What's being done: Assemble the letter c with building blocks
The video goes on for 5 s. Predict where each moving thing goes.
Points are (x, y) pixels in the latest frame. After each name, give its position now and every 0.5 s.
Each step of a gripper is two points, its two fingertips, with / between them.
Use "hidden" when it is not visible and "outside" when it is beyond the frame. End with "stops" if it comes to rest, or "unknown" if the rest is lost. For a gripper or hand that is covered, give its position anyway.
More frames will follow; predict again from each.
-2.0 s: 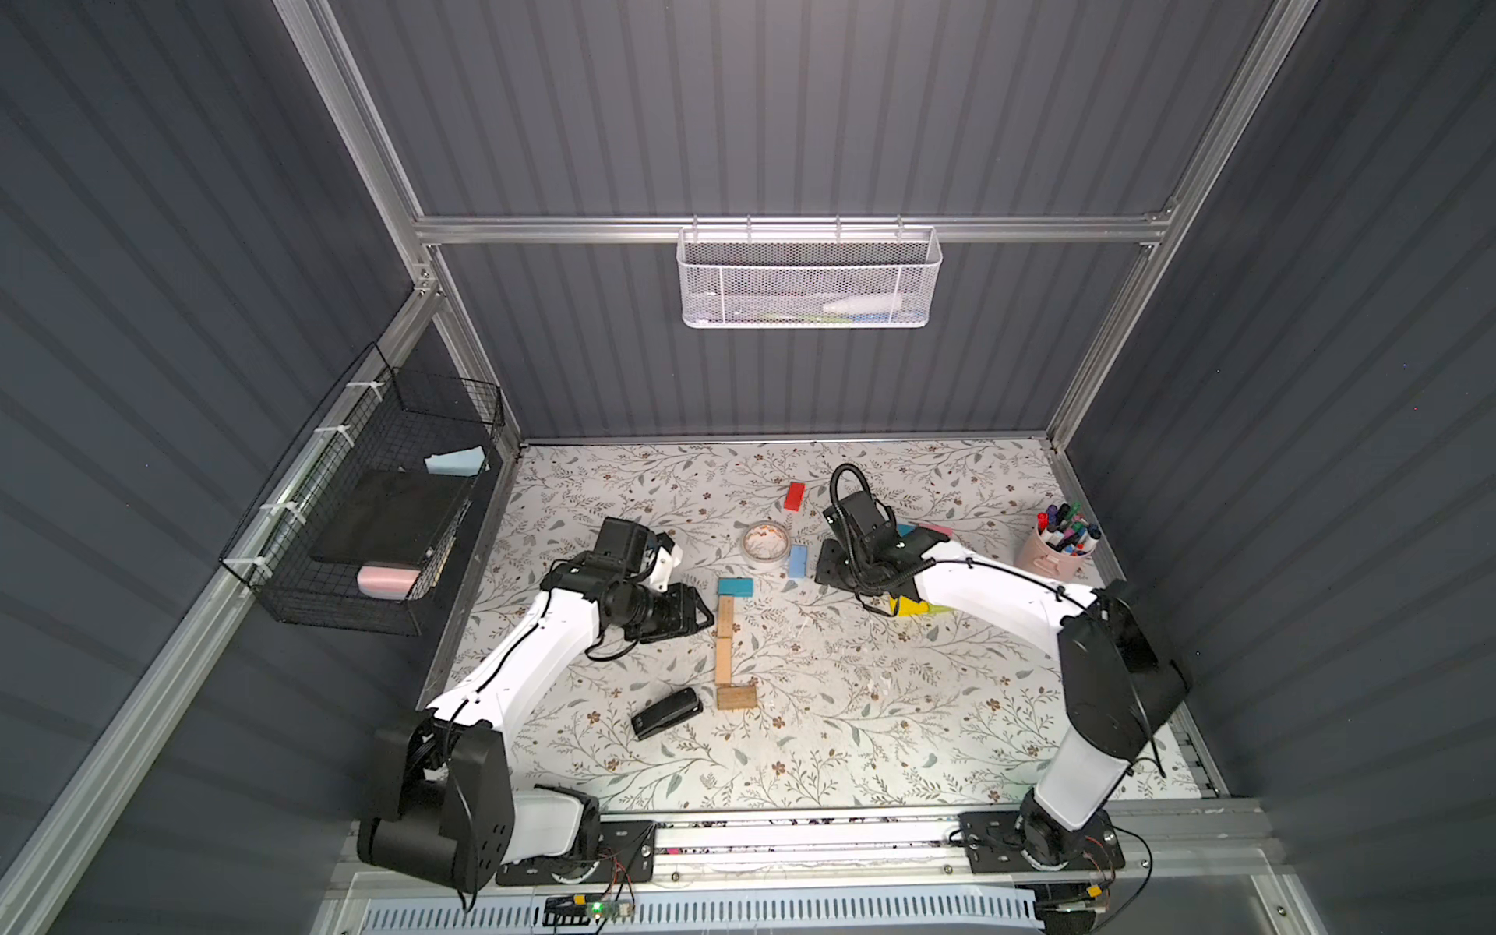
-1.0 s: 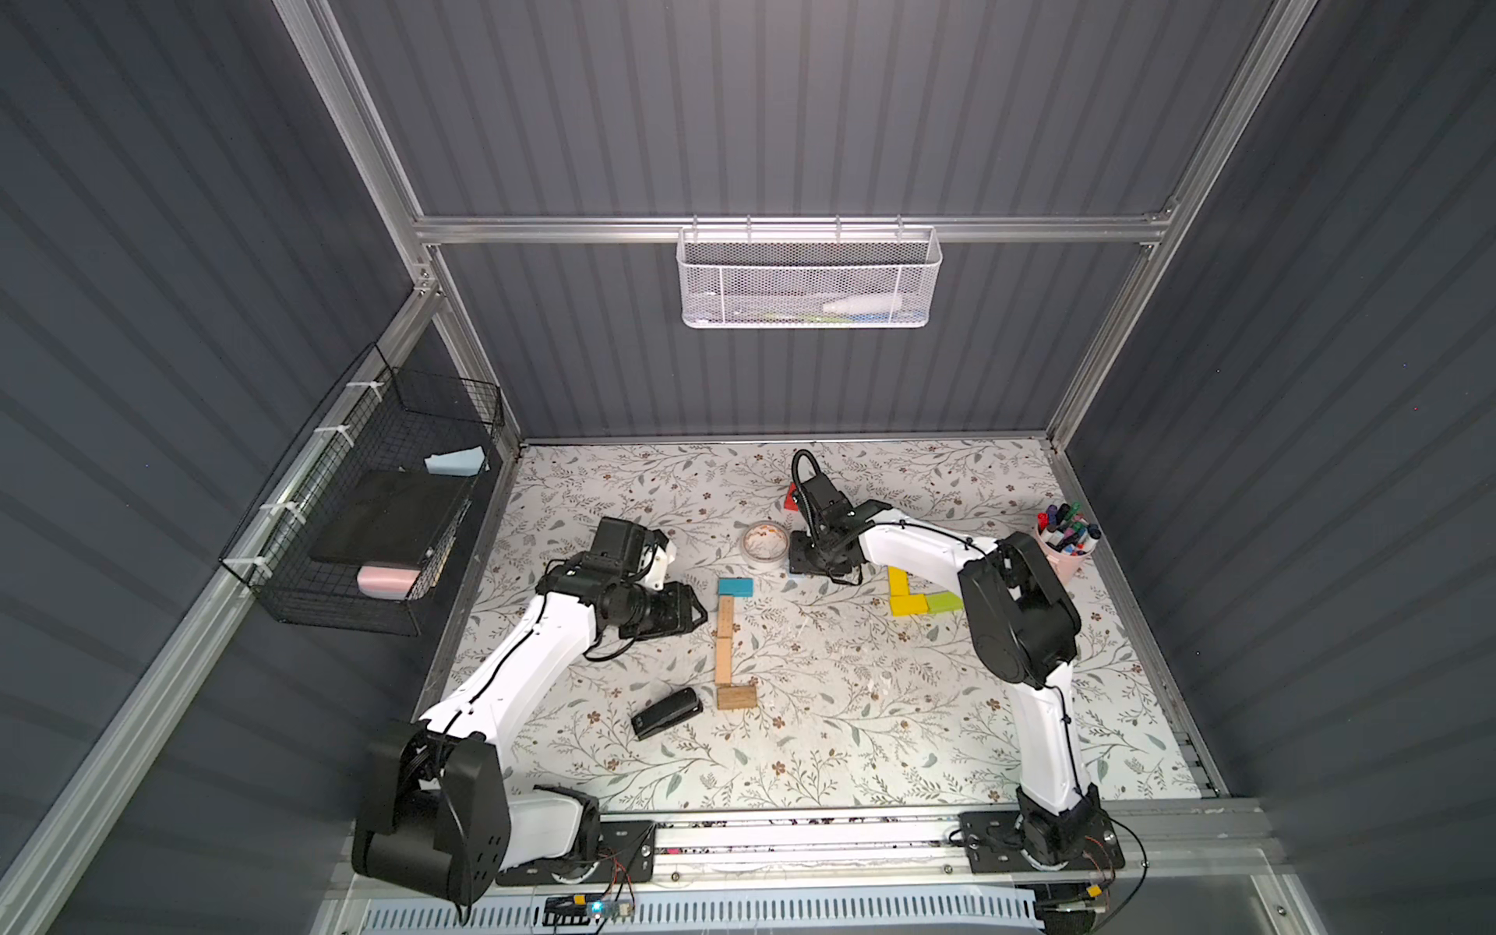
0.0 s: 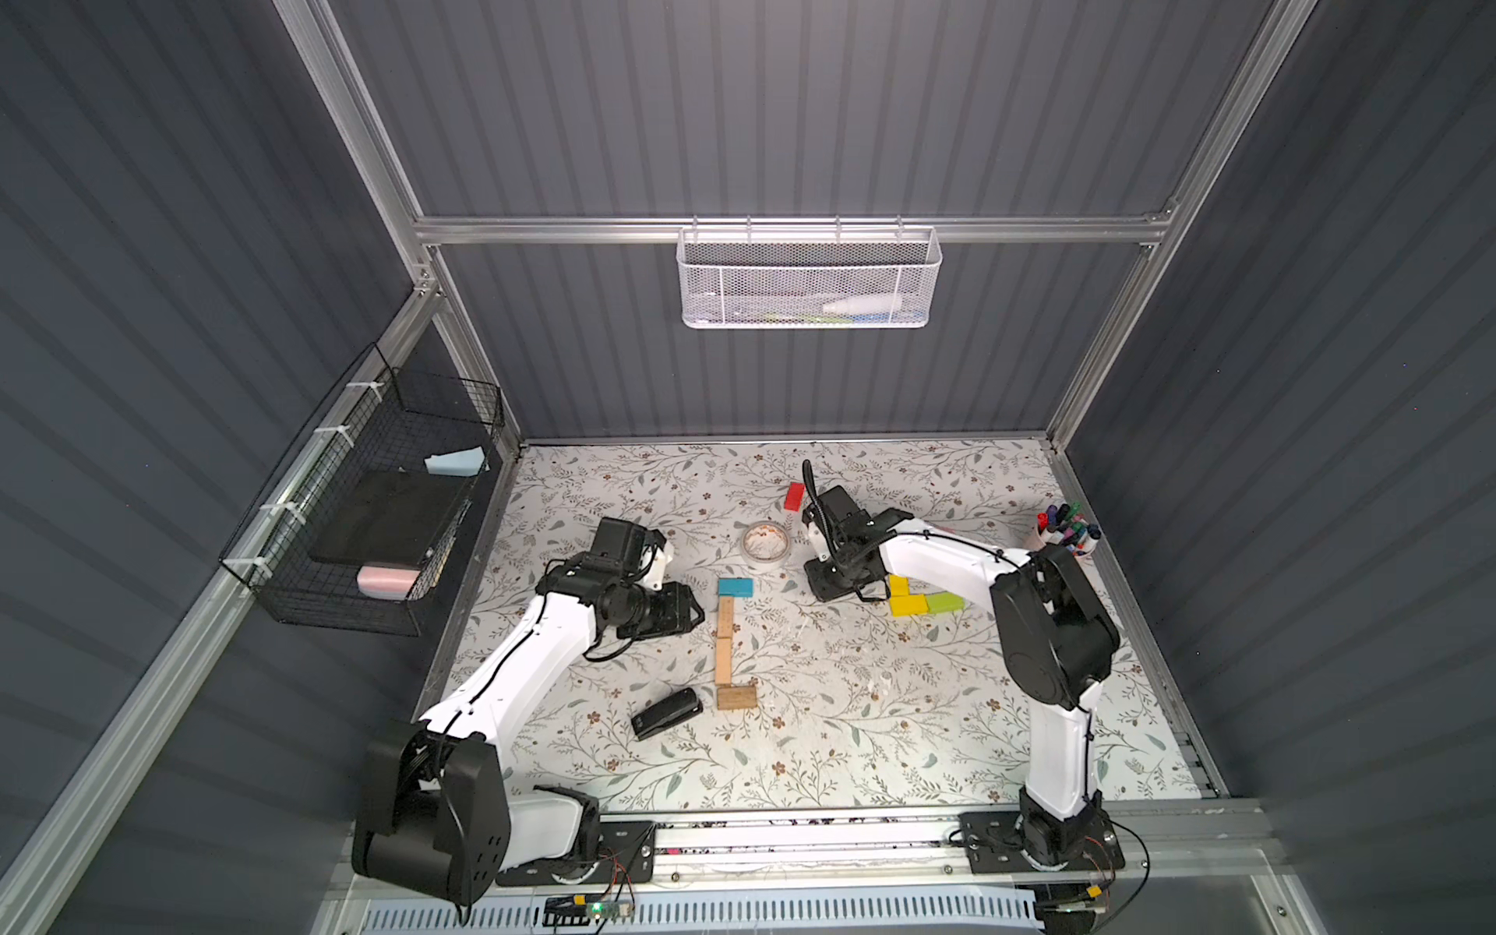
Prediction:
right gripper: (818, 598)/(809, 573) (833, 615)/(817, 594) (834, 616)/(813, 599) (831, 610)/(812, 590) (827, 599)/(813, 575) (824, 598)/(820, 571) (809, 599)/(810, 571) (791, 601)/(792, 573) (788, 606)/(786, 578) (790, 608)/(787, 580) (774, 598)/(774, 572)

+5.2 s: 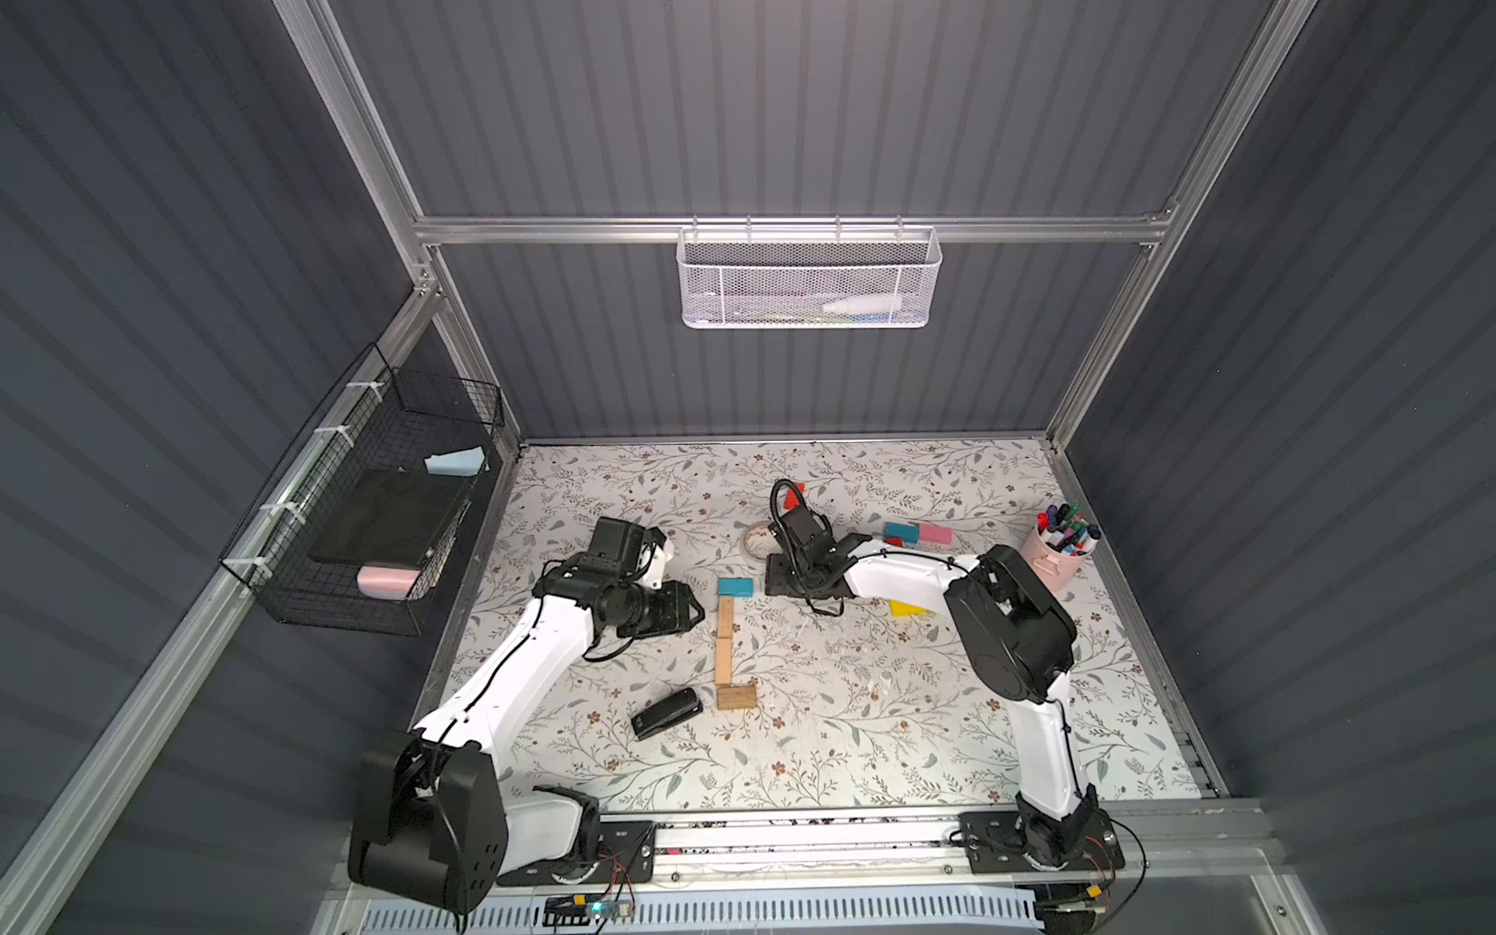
right gripper: (767, 594)/(767, 568) (760, 591)/(760, 566) (755, 591)/(757, 566) (755, 591)/(757, 566) (755, 592)/(758, 566) (756, 597)/(760, 569) (762, 601)/(764, 573) (789, 558)/(793, 532) (810, 517)/(815, 494) (803, 487)/(811, 465) (795, 474)/(804, 453)

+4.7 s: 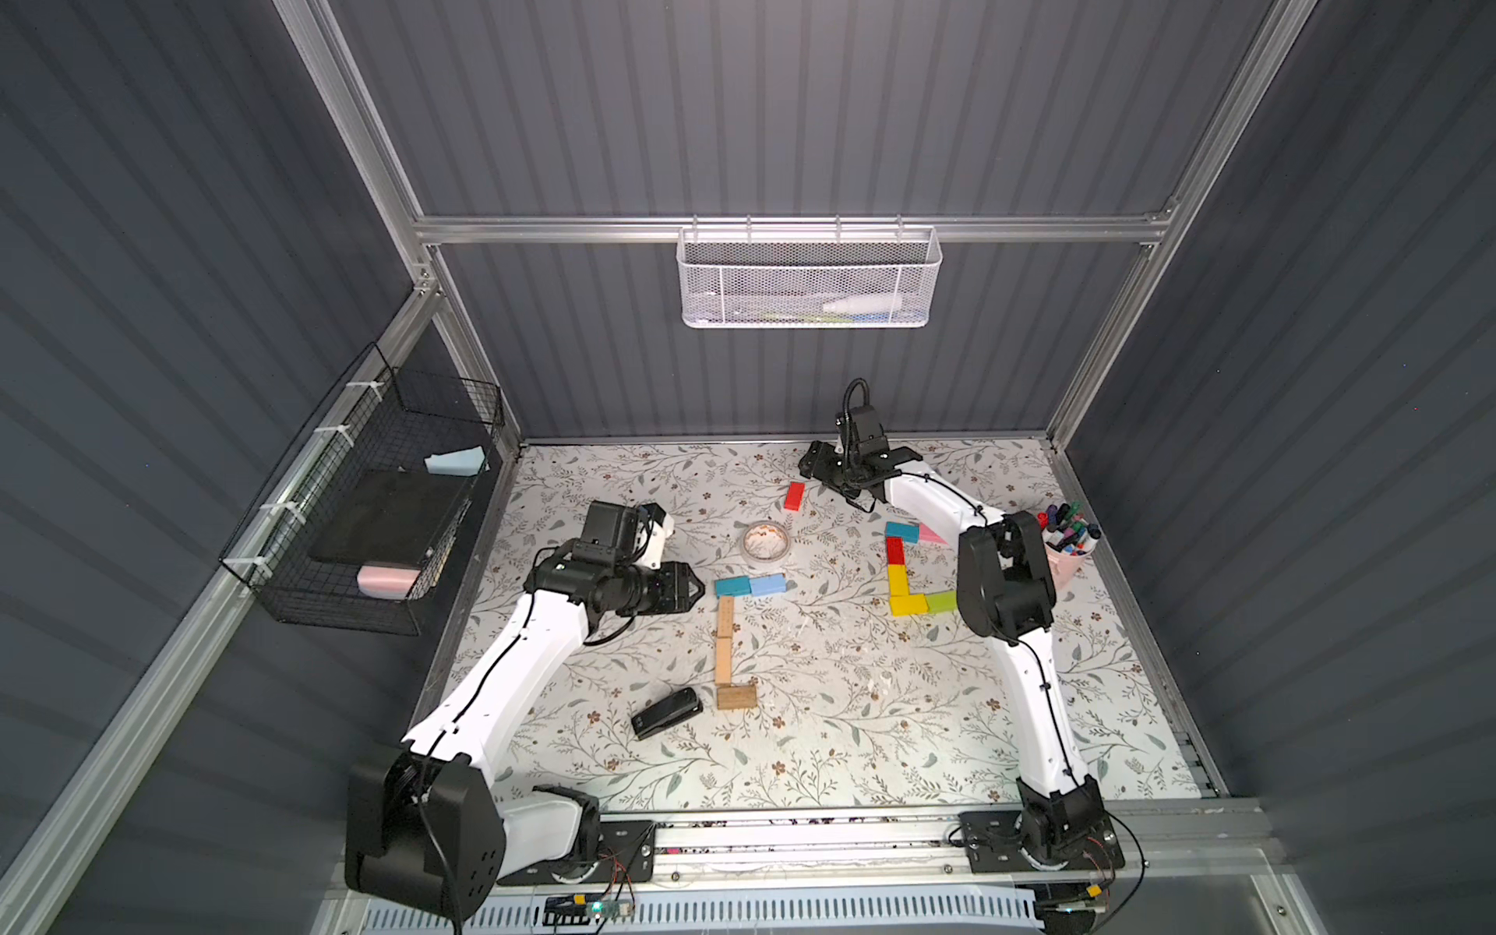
red block: (795, 496) (795, 496) (795, 496) hidden hidden hidden (818, 589) (808, 625) (795, 667) (791, 680) (788, 690)
right gripper: (799, 472)/(809, 451) (791, 478)/(799, 457) (786, 488)/(792, 467) (784, 497)/(787, 475) (781, 507)/(783, 484) (809, 523)/(804, 498) (828, 581)/(814, 561) (824, 647)/(806, 630) (812, 687)/(796, 669) (807, 698)/(792, 681) (803, 701)/(788, 683)

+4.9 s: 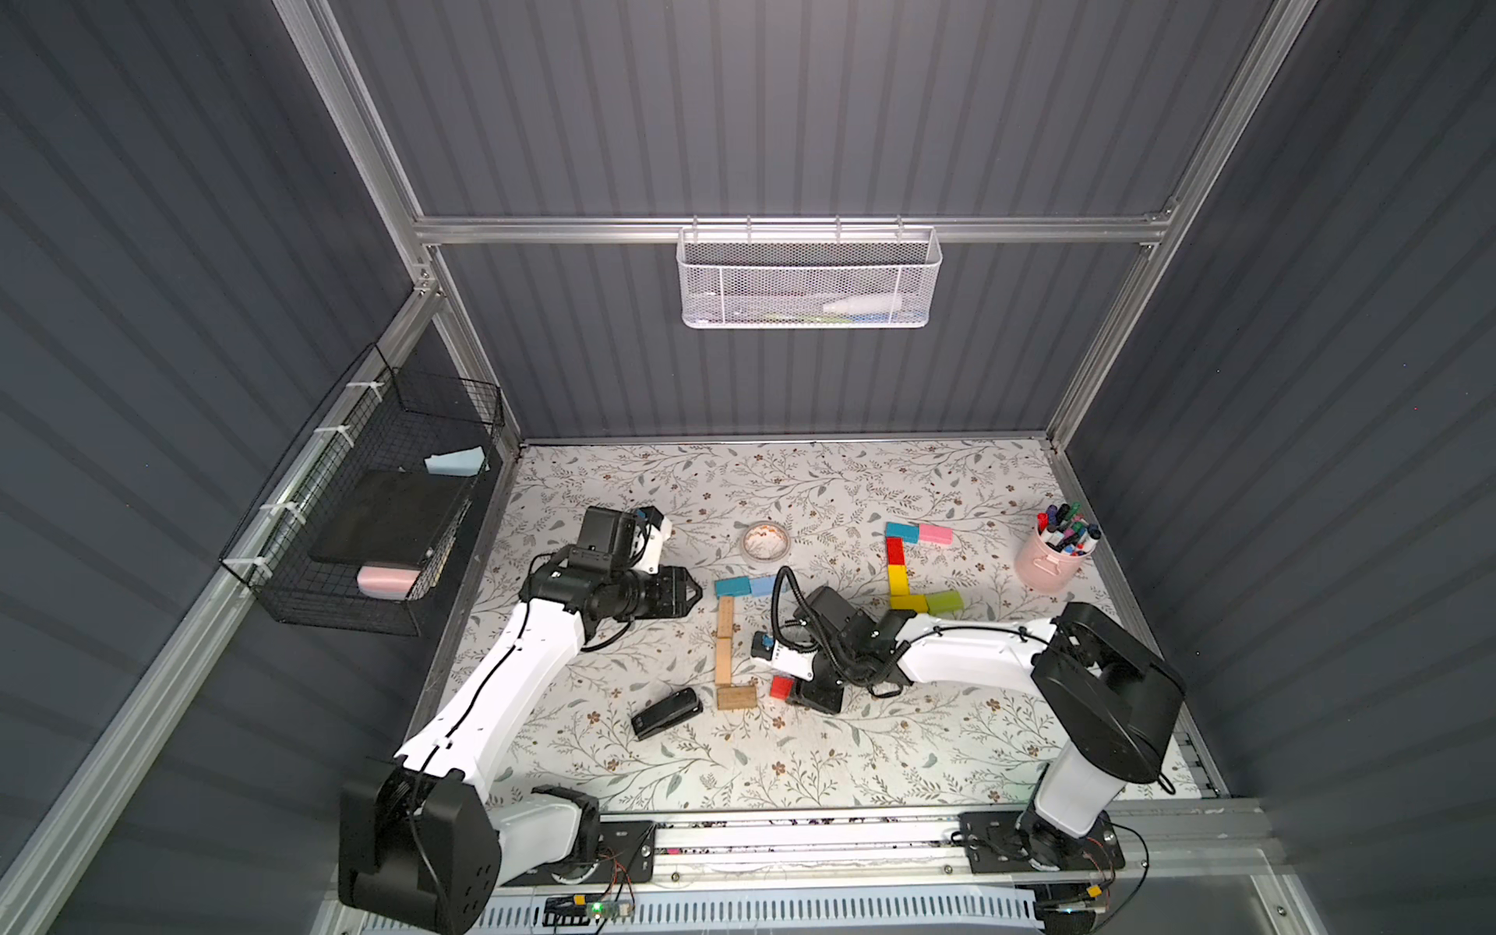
right gripper: (804, 706)/(790, 690) (802, 687)/(783, 666) (809, 685)/(790, 654) (790, 676)/(781, 645) (783, 680)/(774, 654) (783, 685)/(771, 659) (793, 664)/(786, 636) (839, 687)/(837, 662) (830, 706)/(825, 687) (819, 701)/(815, 685) (814, 701)/(809, 685)

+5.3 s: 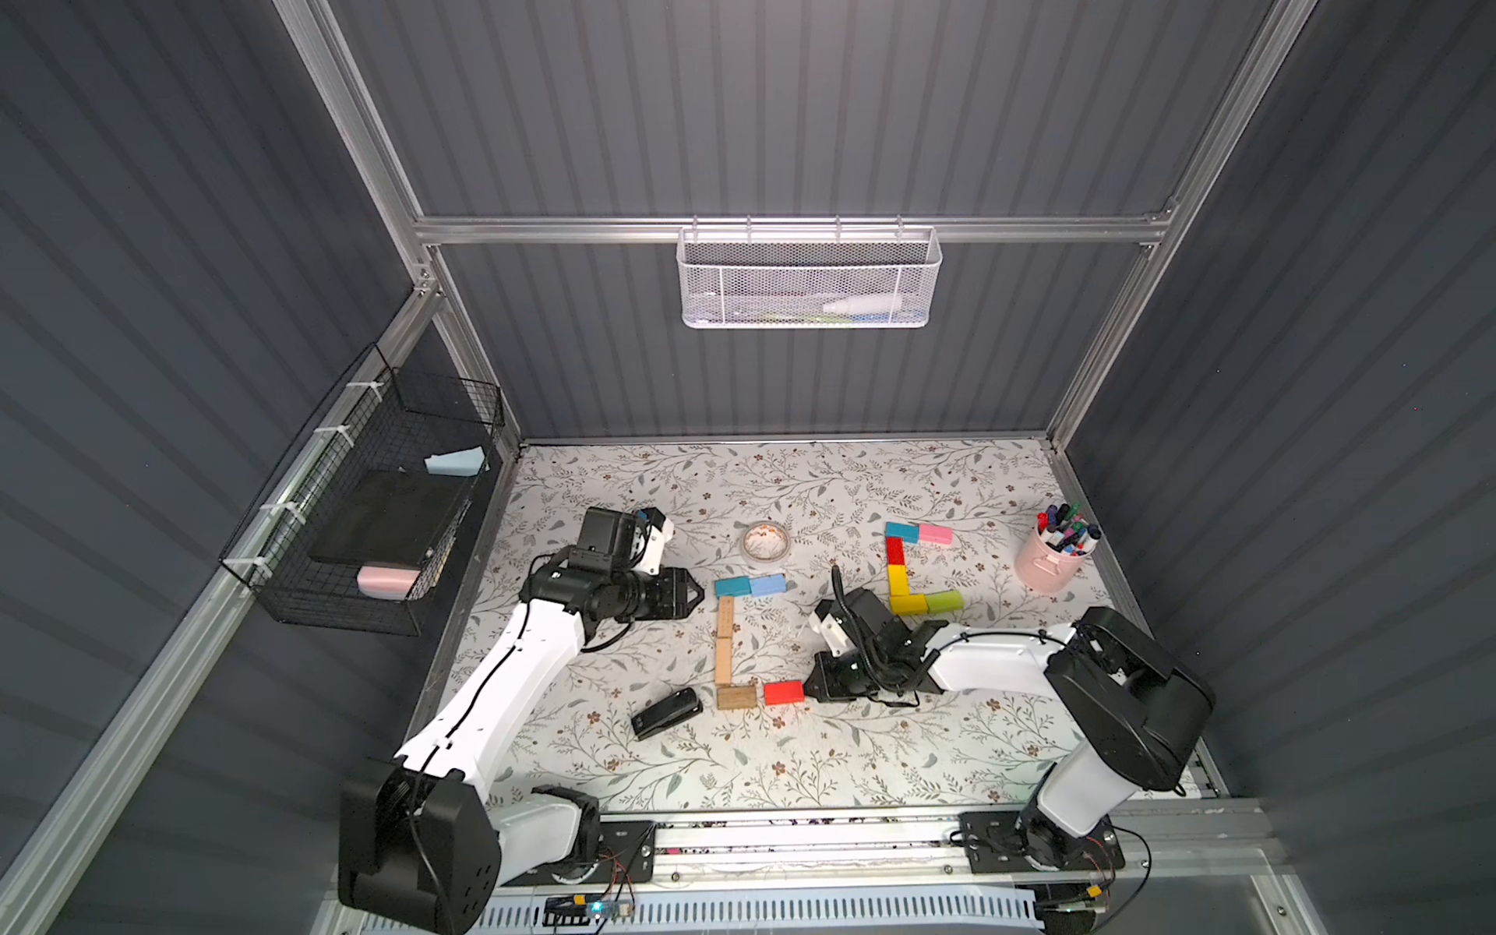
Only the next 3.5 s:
left gripper: (701, 598)/(701, 589) (701, 598)/(701, 589) (701, 598)/(701, 589) (695, 593)/(691, 581) (665, 573)/(657, 560) (647, 584)/(636, 576) (639, 575)/(629, 568) (642, 565)/(632, 554)
right gripper: (809, 699)/(804, 685) (804, 701)/(799, 687) (800, 697)/(795, 683) (849, 639)/(841, 616) (943, 596)/(936, 557) (950, 608)/(953, 570) (953, 603)/(960, 563) (957, 595)/(966, 555)

